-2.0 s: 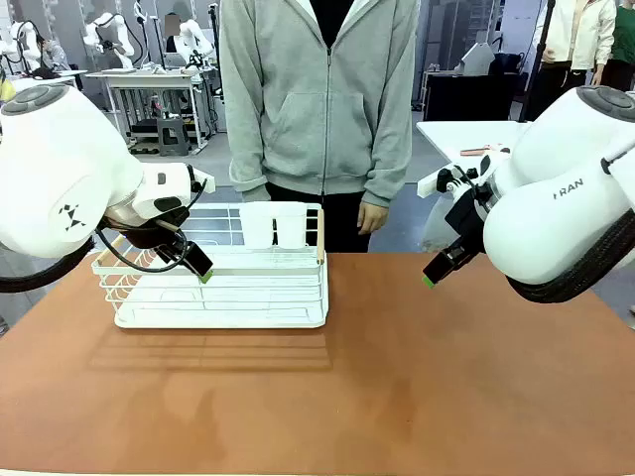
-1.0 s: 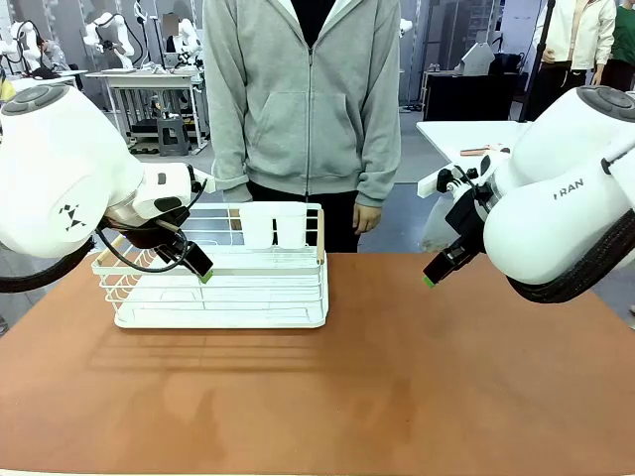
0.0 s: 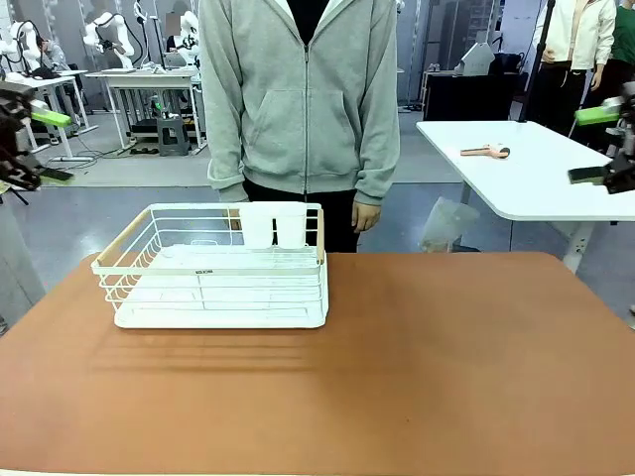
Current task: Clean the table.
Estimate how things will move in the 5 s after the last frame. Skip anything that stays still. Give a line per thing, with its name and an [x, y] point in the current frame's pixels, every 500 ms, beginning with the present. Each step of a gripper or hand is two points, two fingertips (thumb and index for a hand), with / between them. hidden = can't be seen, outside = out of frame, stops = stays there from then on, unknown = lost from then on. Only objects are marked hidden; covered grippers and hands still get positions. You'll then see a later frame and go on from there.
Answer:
pink lint roller: [488, 152] [488, 152] [488, 152] [488, 152] [488, 152] [488, 152] [488, 152] [490, 133] [405, 144] [345, 147] [353, 154]
hand on the left: [241, 219]/[237, 230] [241, 220]/[237, 230] [240, 220]/[236, 231] [245, 223]/[240, 234] [253, 227]/[246, 240] [304, 220]/[296, 232] [385, 206]/[373, 215] [396, 205]/[383, 216] [388, 156]/[383, 168] [340, 135]/[343, 146] [307, 154]/[310, 164]
hand on the right: [353, 225]/[355, 232] [354, 224]/[356, 232] [355, 223]/[357, 231] [367, 210]/[371, 219] [388, 189]/[393, 198] [425, 168]/[433, 175] [473, 148]/[486, 150] [478, 136]/[488, 136] [412, 131]/[414, 141] [358, 130]/[356, 152] [353, 146]/[344, 167]
robot's left gripper: [67, 129]/[72, 181] outside outside stops
robot's right gripper: [569, 174]/[579, 118] outside outside stops

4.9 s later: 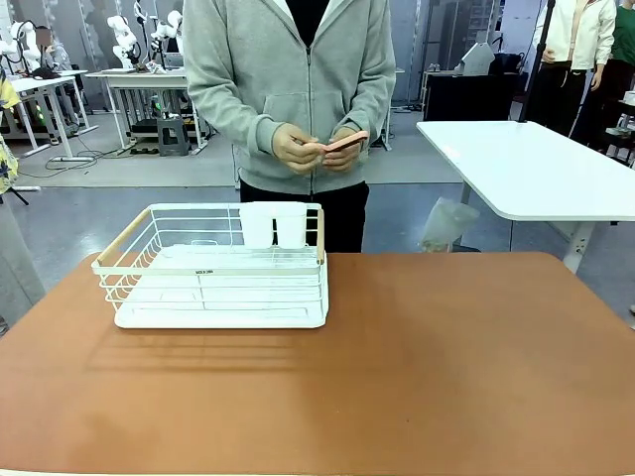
pink lint roller: [332, 147] [438, 180] [467, 204] [473, 202] [479, 203] [483, 209] [483, 209] [485, 208] [479, 215] stops
hand on the left: [317, 140]/[323, 149] [264, 212]/[258, 224] [263, 215]/[257, 227] [264, 218]/[258, 230] [260, 223]/[254, 235] [252, 227]/[246, 240] stops
hand on the right: [332, 140]/[324, 161] [437, 171]/[424, 190] [467, 195]/[453, 214] [471, 192]/[464, 211] [475, 194]/[472, 212] [478, 199]/[474, 217] [479, 200]/[475, 217] [480, 198]/[476, 216] [478, 205]/[474, 224] stops
robot's right gripper: outside outside outside outside outside outside [591, 189]/[581, 130] [535, 215]/[517, 163] [509, 222]/[496, 178] [501, 216]/[493, 189] [499, 210]/[497, 201]

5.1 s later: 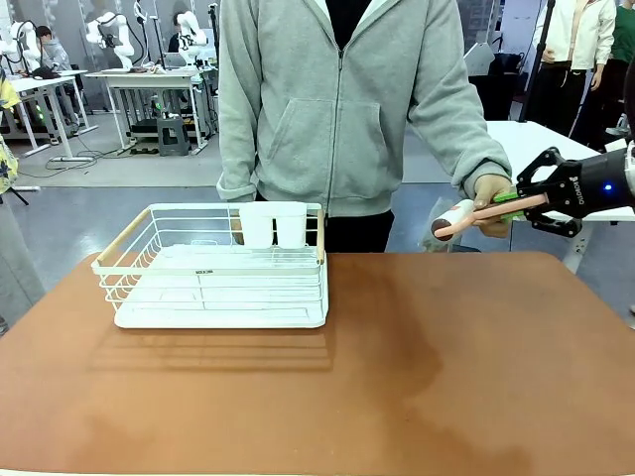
white wire dish rack: [216, 268] [216, 268] [216, 268] [216, 268] [216, 268] [216, 268] [216, 268] [216, 268] [216, 268] [230, 256] [280, 221]
hand on the left: [249, 230]/[244, 243] [249, 230]/[244, 243] [249, 230]/[244, 243] [248, 231]/[244, 244] [247, 232]/[243, 245] [241, 233]/[238, 245] [238, 233]/[235, 245] [237, 233]/[234, 245] [140, 228]/[138, 245] [163, 222]/[158, 246] [207, 186]/[208, 213]
hand on the right: [478, 205]/[473, 223] [479, 204]/[474, 222] [483, 200]/[481, 227] [424, 227]/[421, 244] [379, 240]/[381, 247] [361, 245]/[366, 252] [359, 247]/[366, 253] [359, 248]/[365, 254] [340, 243]/[347, 266] [341, 232]/[347, 260] [379, 196]/[375, 222]

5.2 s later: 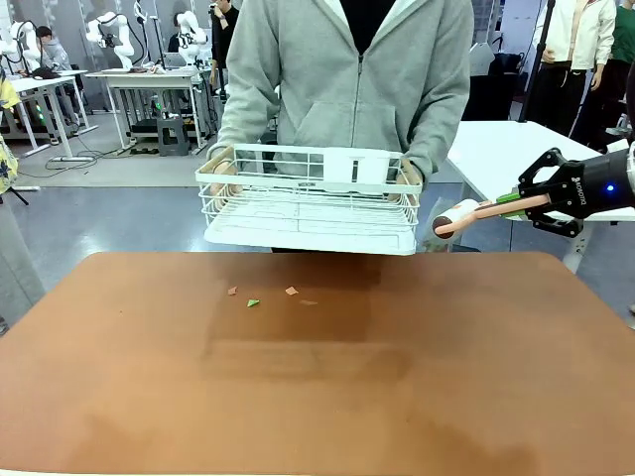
white wire dish rack: [310, 200] [316, 194] [307, 179] [298, 163] [306, 160] [317, 160] [328, 160] [329, 161] [328, 162] stops
pink lint roller: [480, 214] [480, 214] [482, 212] [484, 210] [458, 215] [425, 222] [392, 229] [373, 247] [358, 267] [344, 284] [322, 283]
hand on the left: [230, 164]/[236, 191] [236, 159]/[237, 185] [230, 147]/[234, 171] [224, 135]/[230, 157] [231, 133]/[238, 155] [241, 133]/[250, 155] [252, 133]/[262, 156] [253, 133]/[264, 157] [253, 134]/[263, 159] stops
hand on the right: [405, 175]/[395, 197] [410, 170]/[399, 192] [392, 155]/[382, 175] [374, 140]/[365, 158] [379, 136]/[371, 155] [391, 136]/[382, 155] [402, 135]/[394, 156] [404, 135]/[395, 157] [403, 136]/[394, 158] stops
robot's right gripper: [502, 212]/[498, 201] [502, 212]/[498, 201] [502, 212]/[498, 201] [503, 211]/[499, 200] [468, 179]/[461, 172] [399, 216]/[391, 211] [399, 216]/[392, 211] [375, 242]/[367, 238] [363, 258]/[355, 254] [358, 270]/[351, 265] [348, 271]/[341, 265]

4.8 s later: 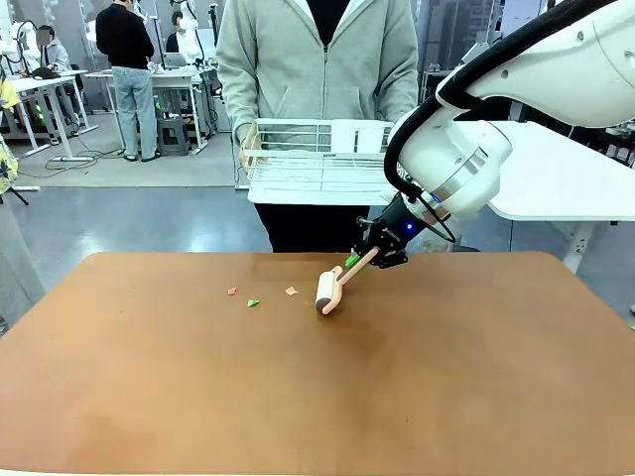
white wire dish rack: [325, 163] [323, 163] [322, 163] [323, 163] [323, 163] [324, 164] [324, 164] [324, 164] [322, 166] [318, 168] [322, 186]
pink lint roller: [338, 284] [297, 283] [223, 282] [270, 278] [318, 273] [392, 274] [484, 277] [538, 277] stops
green paper scrap: [253, 302] [253, 302] hidden hidden [319, 294] [375, 296] [469, 300] [525, 301] stops
orange paper scrap: [291, 291] hidden hidden hidden [316, 284] [372, 286] [464, 290] [519, 292] stops
hand on the left: [251, 135]/[261, 162] [249, 135]/[257, 161] [248, 135]/[256, 161] [248, 135]/[256, 161] [249, 136]/[256, 161] [249, 136]/[256, 161] [250, 136]/[256, 161] [250, 136]/[256, 161] [249, 137]/[254, 162] [246, 138]/[247, 164] [248, 151]/[247, 177]
hand on the right: [401, 137]/[392, 161] [399, 137]/[391, 161] [398, 137]/[390, 161] [398, 137]/[390, 161] [399, 138]/[391, 161] [399, 138]/[391, 161] [400, 138]/[392, 161] [400, 138]/[393, 161] [399, 139]/[391, 162] [396, 140]/[390, 164] [403, 158]/[399, 181]
robot's right gripper: [353, 271]/[346, 265] [317, 270]/[310, 265] [241, 270]/[234, 265] [232, 269]/[224, 263] [280, 249]/[272, 244] [452, 235]/[441, 235] [553, 250]/[540, 250] stops

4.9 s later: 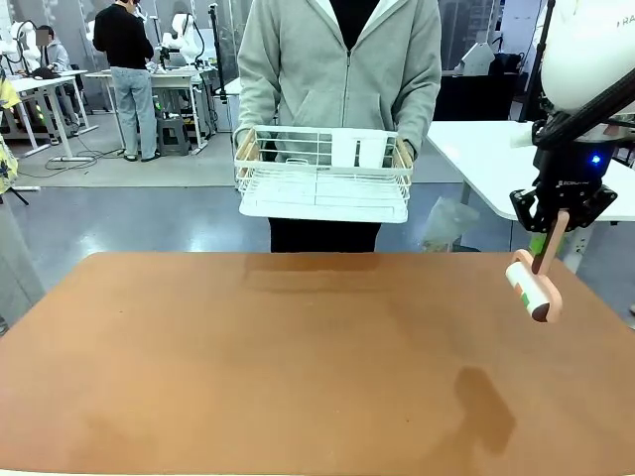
white wire dish rack: [324, 176] [315, 230] [317, 272] stops
pink lint roller: [537, 275] [537, 275] [537, 275] [537, 275] [537, 275] [537, 275] [536, 274] [530, 272] [514, 267] [498, 262] [490, 268]
hand on the left: [252, 141]/[251, 168] [230, 192]/[232, 216] [218, 232]/[220, 258] [217, 236]/[217, 257] [242, 214]/[236, 228] [266, 221]/[262, 233] [267, 222]/[263, 235] [250, 220]/[247, 233] [261, 220]/[258, 234] [272, 220]/[269, 234] [275, 220]/[271, 234]
hand on the right: [403, 149]/[398, 172] [406, 194]/[403, 219] [419, 233]/[418, 259] [417, 235]/[419, 257] [409, 216]/[415, 230] [403, 220]/[404, 232] [380, 216]/[381, 229] [363, 212]/[365, 225] [370, 214]/[372, 226] [377, 215]/[380, 228] [379, 215]/[382, 228]
robot's right gripper: [549, 249]/[536, 250] [549, 249]/[536, 250] [549, 249]/[536, 250] [549, 249]/[536, 250] [549, 249]/[536, 250] [549, 249]/[536, 250] [549, 249]/[536, 250] [542, 245]/[529, 244] [533, 233]/[522, 227] [514, 234]/[510, 226] [504, 261]/[501, 253]

